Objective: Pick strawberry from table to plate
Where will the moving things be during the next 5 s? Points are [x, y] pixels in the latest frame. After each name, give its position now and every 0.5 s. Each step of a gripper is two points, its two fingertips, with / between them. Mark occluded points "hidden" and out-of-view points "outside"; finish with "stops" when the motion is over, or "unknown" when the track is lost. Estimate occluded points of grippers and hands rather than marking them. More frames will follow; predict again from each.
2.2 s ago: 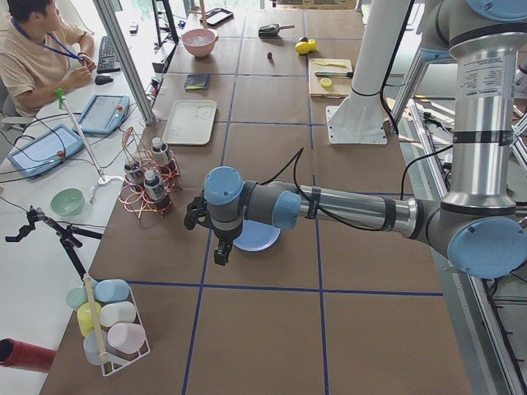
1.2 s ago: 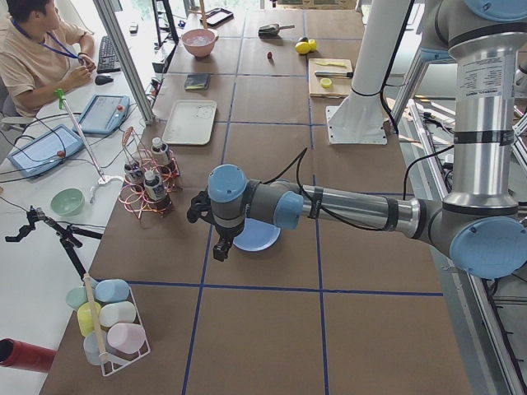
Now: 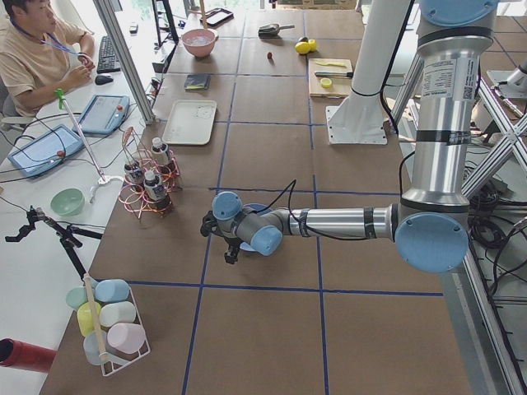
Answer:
blue plate: [255, 227] [255, 221] [255, 215] [260, 171] [265, 118] stops
robot's left gripper: [235, 259]/[244, 237] [238, 260]/[246, 241] [242, 248]/[243, 245] [243, 200]/[244, 198] [267, 136]/[267, 135] [277, 125]/[276, 124] [273, 133]/[273, 132] [272, 135]/[272, 134] [273, 135]/[271, 120] [272, 130]/[269, 113] [271, 129]/[269, 112]
robot's right gripper: [273, 11]/[270, 6] [273, 11]/[270, 6] [273, 11]/[270, 7] [273, 11]/[270, 7] [273, 12]/[270, 7] [275, 13]/[271, 9] [275, 14]/[271, 10] [276, 18]/[271, 14] [273, 35]/[271, 29] [268, 58]/[268, 51] [268, 61]/[268, 54]

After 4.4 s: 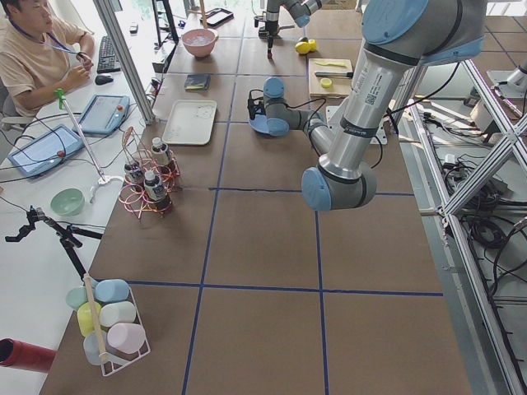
red strawberry: [269, 56] [269, 56] [269, 55] [268, 57] [262, 77] hidden hidden hidden hidden hidden hidden
robot's left gripper: [272, 131]/[270, 114] [271, 129]/[269, 112] [272, 129]/[269, 111] [272, 127]/[270, 109] [275, 128]/[273, 110] [269, 135]/[267, 116] [267, 137]/[265, 118] [267, 137]/[265, 117] [267, 136]/[265, 117] [266, 140]/[265, 121] [256, 167]/[262, 149]
robot's right gripper: [269, 55]/[268, 48] [268, 60]/[268, 54] [270, 60]/[270, 57] [267, 60]/[267, 58] [259, 79]/[261, 77] [259, 102]/[263, 100] [261, 117]/[265, 115] [264, 122]/[267, 119] [263, 123]/[270, 118] [263, 106]/[273, 101] [268, 71]/[273, 65]

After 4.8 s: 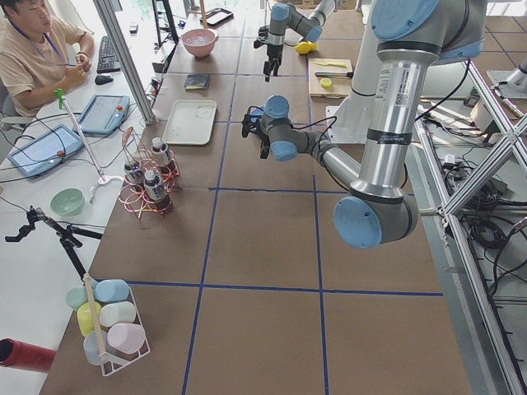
robot's left gripper: [262, 157]/[265, 138] [244, 189]/[256, 172] [225, 220]/[243, 202] [226, 272]/[242, 247] [238, 294]/[251, 266] [236, 292]/[249, 264] [238, 292]/[251, 264] [240, 292]/[248, 263] [238, 289]/[246, 260] [236, 284]/[245, 255] [234, 281]/[244, 253]
robot's right gripper: [267, 83]/[274, 77] [268, 46]/[270, 39] [266, 20]/[265, 14] [268, 11]/[266, 5] stops

